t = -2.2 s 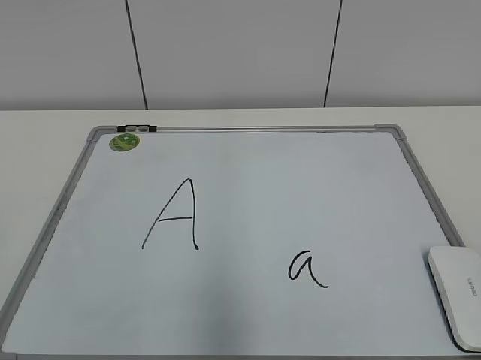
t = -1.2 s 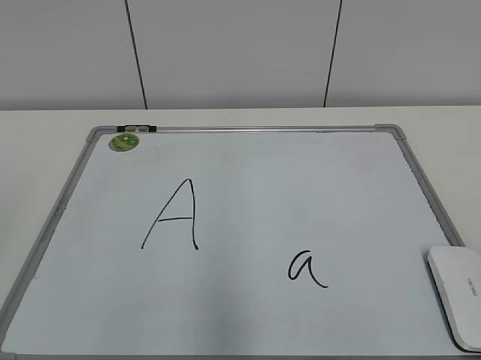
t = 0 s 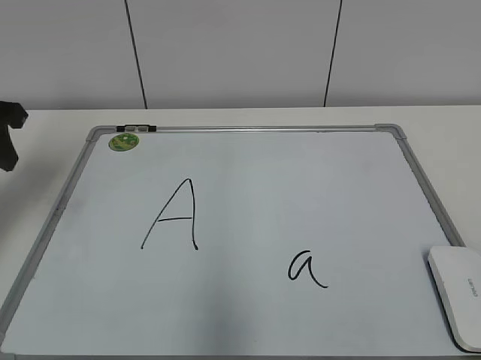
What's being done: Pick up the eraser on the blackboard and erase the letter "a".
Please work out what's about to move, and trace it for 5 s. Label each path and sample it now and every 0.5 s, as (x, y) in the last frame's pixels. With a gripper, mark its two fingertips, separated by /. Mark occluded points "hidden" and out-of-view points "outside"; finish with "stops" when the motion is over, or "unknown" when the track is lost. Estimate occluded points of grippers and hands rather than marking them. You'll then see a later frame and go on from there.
robot's left gripper: (21, 144)/(41, 144) (49, 179)/(66, 179) (61, 202)/(77, 202) (63, 204)/(79, 204) (70, 204)/(74, 204) (70, 204)/(74, 204) (70, 204)/(75, 204) (72, 204)/(77, 204) stops
robot's right gripper: outside outside outside outside outside outside outside outside (461, 281)/outside (451, 295)/outside (444, 288)/outside

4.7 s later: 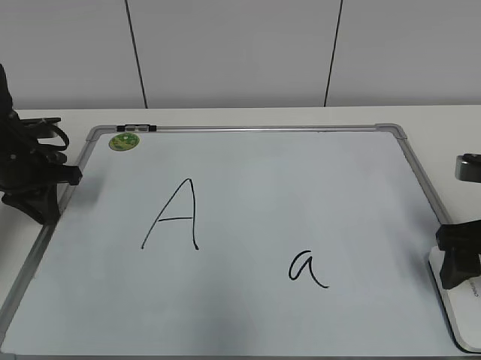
white board eraser: (465, 297) (465, 297) (465, 297) (455, 287) (401, 252) (351, 258) (327, 269) (277, 277) (292, 223) (347, 190) (399, 184)
robot's right gripper: (448, 286)/outside (443, 295)/outside (447, 299)/outside (440, 294)/outside (374, 249)/(415, 243) (324, 260)/(360, 249) (308, 271)/(343, 257) (245, 295)/(280, 276) (252, 223)/(285, 205) (352, 170)/(389, 164) (406, 163)/(443, 165)

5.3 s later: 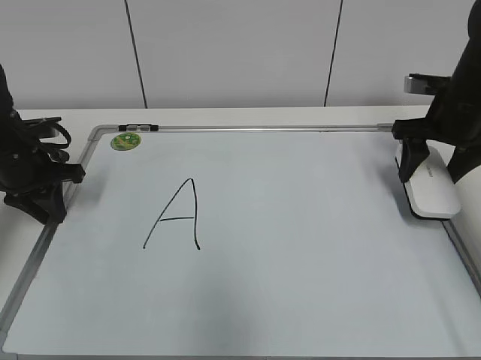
white board eraser: (428, 181) (427, 187) (427, 191) (425, 201) stops
robot's left gripper: (76, 205)/(86, 204) (76, 205)/(86, 204) (76, 205)/(86, 204) (76, 205)/(86, 204) (76, 206)/(87, 204) (63, 187)/(94, 185) (39, 172)/(77, 171) outside/(15, 138) outside outside outside
robot's right gripper: (406, 179)/(442, 182) (405, 185)/(441, 187) (405, 190)/(441, 192) (404, 200)/(439, 202) (399, 202)/(443, 205) (407, 178)/(454, 179) (421, 139)/(469, 142) (423, 145)/(474, 149) (452, 208)/outside outside outside

